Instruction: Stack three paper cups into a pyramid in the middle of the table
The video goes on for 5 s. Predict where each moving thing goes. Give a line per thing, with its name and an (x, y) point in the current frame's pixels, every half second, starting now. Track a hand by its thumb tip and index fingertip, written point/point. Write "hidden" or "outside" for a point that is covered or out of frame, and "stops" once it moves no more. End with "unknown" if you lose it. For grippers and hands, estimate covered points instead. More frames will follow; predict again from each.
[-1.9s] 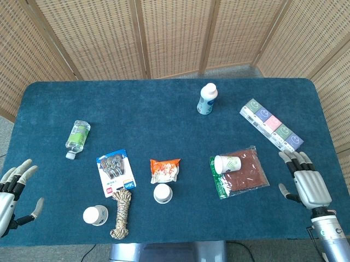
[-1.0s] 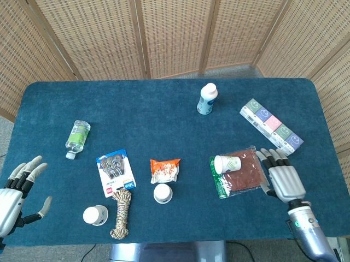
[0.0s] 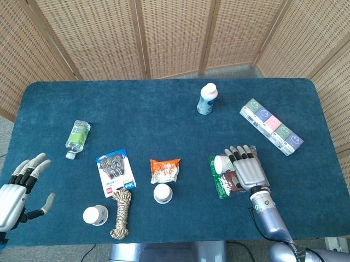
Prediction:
white paper cup with green print: (227, 164) (227, 164) (227, 164) (227, 164) (227, 164) (228, 163) (234, 160) (246, 154) (254, 151) (259, 150) (266, 154)
left hand: (53, 194)/(50, 161) (50, 195)/(47, 163) (47, 195)/(44, 164) (47, 195)/(43, 163) (46, 195)/(42, 163) (44, 195)/(40, 164) (44, 194)/(40, 163) (44, 193)/(40, 162) (45, 193)/(41, 162) stops
right hand: (234, 178)/(226, 150) (237, 177)/(230, 150) (238, 176)/(232, 150) (239, 176)/(235, 152) (237, 174)/(234, 154) (237, 173)/(235, 153) (243, 169)/(240, 149) (253, 163)/(250, 144) (259, 159)/(256, 141) (264, 159)/(260, 140) (269, 163)/(264, 143)

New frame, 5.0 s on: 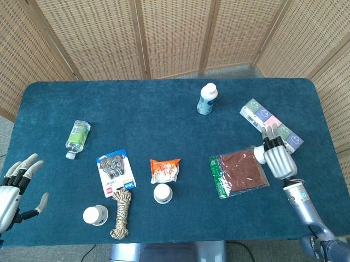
white paper cup with green print: (266, 154) (267, 159) (265, 160) (265, 160) (265, 160) (265, 160) (265, 160) (265, 160) (266, 161) (268, 164) (265, 166)
right hand: (269, 163)/(264, 143) (270, 167)/(262, 139) (268, 169)/(260, 144) (274, 171)/(266, 143) (276, 176)/(267, 146) (270, 181)/(259, 151) (261, 178)/(250, 147) (264, 174)/(254, 144) (265, 172)/(257, 146) (262, 172)/(256, 154) (260, 172)/(254, 156)

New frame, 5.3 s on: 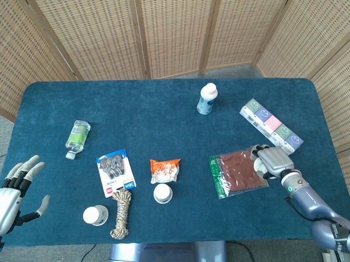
white paper cup with green print: (264, 166) (250, 173) (232, 179) (211, 184) (198, 186) (195, 189) stops
left hand: (48, 195)/(44, 163) (49, 195)/(45, 163) (48, 195)/(44, 163) (45, 196)/(41, 164) (42, 196)/(37, 165) (43, 196)/(38, 164) (48, 195)/(44, 163) (56, 196)/(55, 165) (73, 201)/(77, 170) (101, 208)/(113, 180) (127, 211)/(144, 186)
right hand: (258, 172)/(252, 157) (245, 181)/(237, 165) (227, 188)/(217, 173) (208, 196)/(196, 181) (199, 199)/(185, 182) (199, 197)/(180, 175) (204, 195)/(186, 172) (210, 187)/(194, 162) (218, 168)/(204, 139) (231, 159)/(221, 128) (242, 156)/(235, 124)

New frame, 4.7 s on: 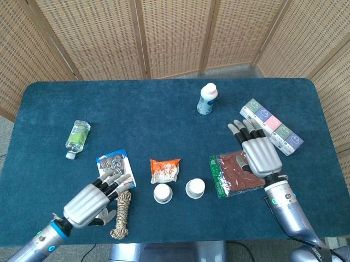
white paper cup: (163, 194) (163, 194) (163, 194) (163, 194) (163, 194) (163, 194) (163, 193) (167, 192) (174, 190) (176, 190) (177, 191)
left hand: (115, 212)/(131, 185) (137, 211)/(154, 187) (155, 209)/(172, 188) (158, 206)/(176, 187) (161, 205)/(176, 189) (164, 203)/(173, 192) (166, 200)/(171, 192) (171, 198)/(176, 189) (177, 196)/(182, 187) stops
right hand: (238, 157)/(229, 126) (246, 155)/(240, 123) (256, 156)/(253, 123) (260, 157)/(258, 124) (261, 158)/(259, 125) (261, 159)/(260, 126) (261, 159)/(259, 126) (260, 160)/(259, 127) (263, 160)/(262, 127) stops

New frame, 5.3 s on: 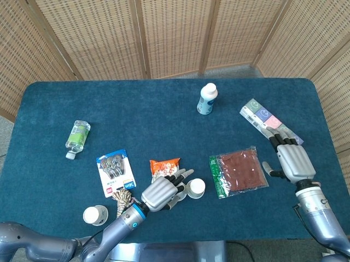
left hand: (179, 198)/(184, 189) (179, 198)/(187, 188) (179, 198)/(192, 186) (178, 199)/(193, 184) (176, 199)/(192, 180) (152, 200)/(171, 178) (121, 209)/(142, 183) (94, 224)/(115, 193) (74, 230)/(94, 198) (76, 231)/(94, 203) (80, 229)/(96, 204)
right hand: (264, 163)/(262, 129) (263, 163)/(262, 130) (264, 163)/(262, 130) (263, 163)/(262, 131) (262, 164)/(260, 131) (260, 162)/(258, 130) (258, 160)/(255, 128) (254, 159)/(250, 127) (250, 159)/(247, 128) stops

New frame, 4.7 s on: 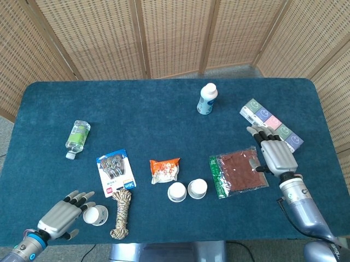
white paper cup with blue print: (96, 215) (96, 215) (97, 215) (99, 211) (102, 201) (130, 192) (159, 188) (179, 187) (186, 187) stops
left hand: (78, 230)/(95, 204) (82, 228)/(97, 205) (87, 223)/(98, 204) (89, 219)/(100, 200) (90, 211)/(102, 191) (117, 200)/(129, 180) (146, 193)/(159, 175) (167, 191)/(182, 174) (175, 190)/(189, 174) (177, 189)/(192, 173) (173, 187)/(191, 167)
right hand: (251, 159)/(248, 128) (250, 160)/(247, 129) (252, 159)/(248, 128) (254, 159)/(250, 128) (260, 163)/(256, 132) (269, 170)/(266, 138) (276, 174)/(274, 142) (282, 176)/(282, 144) (286, 177)/(287, 145) stops

